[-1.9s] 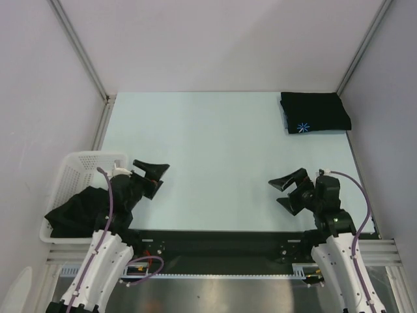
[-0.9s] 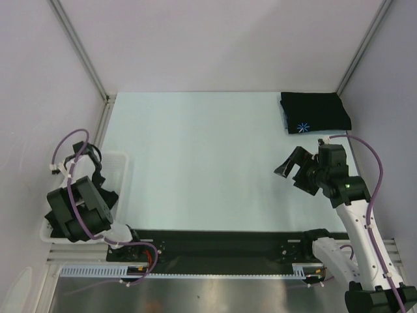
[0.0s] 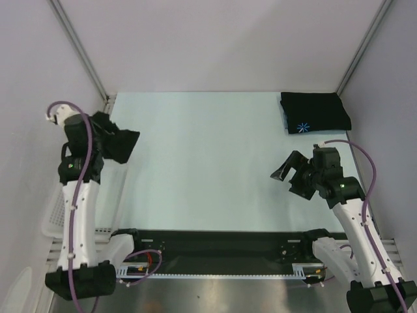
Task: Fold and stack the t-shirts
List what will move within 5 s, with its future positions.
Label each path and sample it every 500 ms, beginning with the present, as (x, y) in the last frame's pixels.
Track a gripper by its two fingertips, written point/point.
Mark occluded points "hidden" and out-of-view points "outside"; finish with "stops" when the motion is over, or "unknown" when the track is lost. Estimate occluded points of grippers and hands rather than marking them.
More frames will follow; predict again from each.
black t-shirt: (112, 139) (186, 171) (205, 186) (211, 191) (208, 176) (206, 138) (230, 141) (244, 147) (238, 161) (231, 175) (227, 185)
robot's left gripper: (103, 131)/(103, 131) (173, 152)/(184, 149) (172, 175)/(185, 172) (184, 182)/(197, 177) (190, 151)/(190, 151) (158, 120)/(158, 120) (174, 112)/(174, 112) (230, 108)/(230, 108) (144, 141)/(163, 132) (179, 171)/(193, 169) (214, 203)/(224, 206)
robot's right gripper: (272, 176)/(290, 188) (264, 178)/(281, 189) (244, 190)/(251, 192) (227, 176)/(238, 178) (230, 158)/(230, 158) (230, 139)/(230, 139) (252, 118)/(252, 118) (296, 98)/(296, 98) (188, 176)/(198, 168) (241, 177)/(255, 180) (262, 201)/(273, 205)

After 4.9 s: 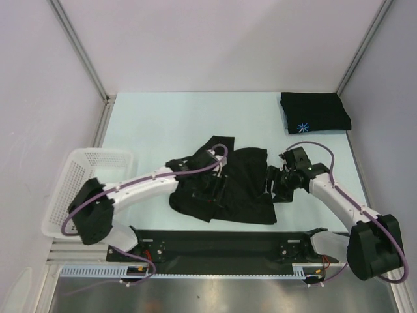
black t-shirt: (227, 185) (227, 185) (227, 185) (227, 176) (227, 145) (227, 130) (224, 164) stops
robot's left gripper: (210, 200)/(223, 204) (211, 202)/(222, 205) (214, 203)/(216, 204) (199, 172)/(199, 172) (152, 73)/(152, 73) (142, 135)/(142, 135) (143, 172)/(158, 164) (182, 160)/(191, 160) (186, 145)/(192, 146) (184, 147)/(189, 148) (186, 149)/(191, 150)
robot's right gripper: (259, 196)/(272, 201) (269, 205)/(276, 207) (268, 207)/(275, 209) (277, 184)/(277, 184) (296, 100)/(296, 100) (304, 159)/(304, 159) (285, 179)/(301, 189) (277, 174)/(287, 180) (278, 174)/(287, 180) (280, 174)/(289, 180) (281, 175)/(290, 181)

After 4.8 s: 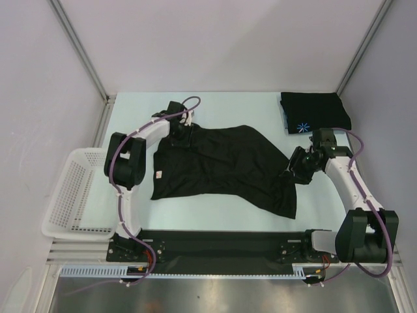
robot's left gripper: (186, 149)/(191, 150) (187, 150)/(191, 151) (187, 153)/(187, 153) (183, 158)/(190, 157) (181, 158)/(188, 158) (182, 161)/(187, 161) (183, 162)/(188, 162) (183, 159)/(183, 159) (182, 149)/(182, 149) (186, 155)/(186, 155) (185, 155)/(185, 155)
robot's right gripper: (281, 175)/(290, 181) (282, 177)/(290, 183) (286, 181)/(295, 188) (286, 190)/(296, 198) (284, 189)/(294, 198) (283, 189)/(293, 197) (283, 190)/(293, 198) (285, 192)/(296, 201) (295, 208)/(300, 212) (288, 215)/(295, 222) (290, 214)/(296, 221)

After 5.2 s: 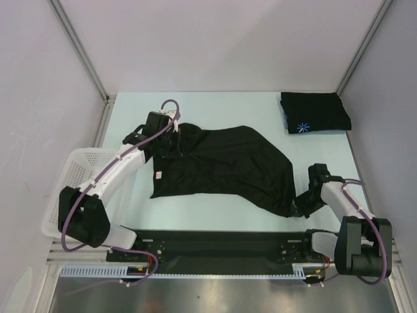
black t-shirt: (224, 164) (224, 140) (227, 118) (200, 158) (217, 187) (234, 172) (235, 169) (235, 167) (235, 173) (235, 176) (235, 177)
robot's left gripper: (184, 154)/(184, 154) (170, 117)/(170, 117) (148, 71)/(148, 71) (28, 121)/(28, 121) (161, 75)/(161, 75) (196, 108)/(196, 108) (194, 108)/(194, 108) (188, 102)/(188, 102) (184, 126)/(184, 126) (181, 148)/(181, 148) (182, 156)/(182, 156)
robot's right gripper: (291, 215)/(292, 216) (307, 146)/(307, 146) (330, 102)/(330, 102) (361, 110)/(361, 110) (315, 121)/(315, 121) (301, 135)/(301, 135) (301, 127)/(301, 127) (305, 126)/(305, 126) (306, 136)/(306, 136) (305, 144)/(305, 144) (306, 146)/(306, 146)

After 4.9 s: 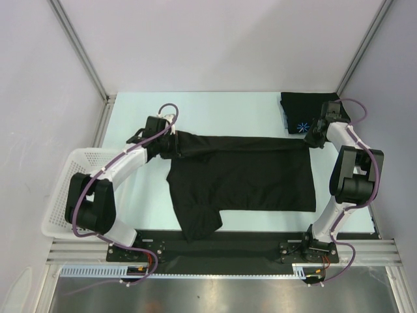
robot's left gripper: (182, 155)/(182, 155) (182, 163)/(182, 163) (187, 165)/(187, 165) (188, 166)/(188, 166) (173, 164)/(187, 163) (170, 132)/(182, 129) (175, 140)/(184, 137) (176, 141)/(176, 141) (165, 145)/(174, 141) (196, 174)/(211, 178) (198, 168)/(207, 171)
robot's right gripper: (306, 145)/(306, 145) (306, 148)/(306, 148) (306, 150)/(306, 150) (309, 153)/(309, 153) (301, 150)/(313, 157) (235, 148)/(245, 157) (211, 159)/(219, 166) (211, 159)/(218, 166) (218, 160)/(226, 166) (220, 165)/(226, 169) (228, 172)/(233, 176)

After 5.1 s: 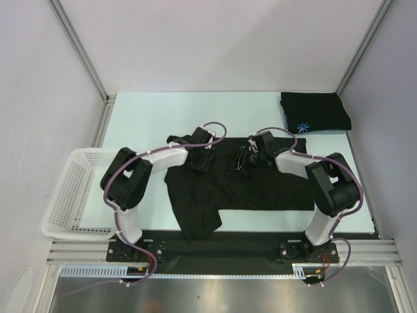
robot's left gripper: (198, 167)/(206, 169) (188, 156)/(196, 158) (187, 148)/(195, 151) (186, 152)/(195, 155) (181, 154)/(190, 156) (184, 154)/(187, 155) (183, 157)/(184, 157) (183, 170)/(184, 171) (175, 177)/(185, 179) (182, 173)/(194, 171) (187, 174)/(194, 173)
robot's right gripper: (227, 173)/(232, 176) (212, 163)/(216, 167) (205, 157)/(209, 162) (202, 153)/(204, 156) (201, 155)/(203, 159) (203, 156)/(203, 156) (206, 159)/(206, 159) (212, 167)/(212, 167) (217, 172)/(224, 177) (222, 160)/(227, 163) (219, 168)/(224, 171)

